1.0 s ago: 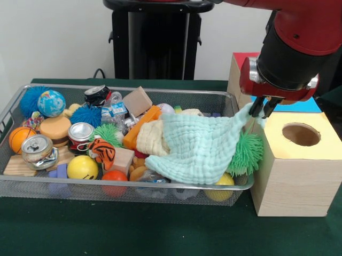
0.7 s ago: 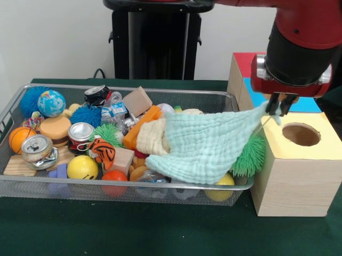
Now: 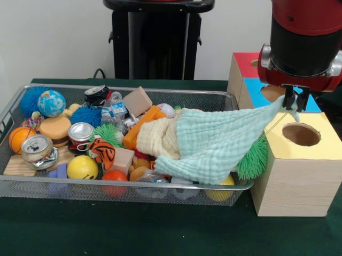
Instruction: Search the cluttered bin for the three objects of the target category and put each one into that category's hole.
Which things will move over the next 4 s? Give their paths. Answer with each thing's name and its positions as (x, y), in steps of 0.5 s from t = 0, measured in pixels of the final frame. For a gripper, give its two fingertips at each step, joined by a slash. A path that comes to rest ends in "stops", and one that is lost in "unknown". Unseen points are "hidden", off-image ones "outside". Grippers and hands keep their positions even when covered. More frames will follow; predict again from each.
mint green cloth: (217, 142) (217, 141) (215, 141) (212, 141) (203, 147) stops
green spiky ball with eyes: (250, 157) (250, 157) (250, 156) (249, 156) (231, 156) stops
gripper: (291, 110)/(291, 110) (289, 106)/(289, 106) (280, 102)/(280, 102) (274, 103)/(271, 102) (283, 103)/(257, 98) (275, 93)/(248, 88) (200, 71)/(175, 64) (107, 78)/(89, 69) (98, 77)/(82, 67)

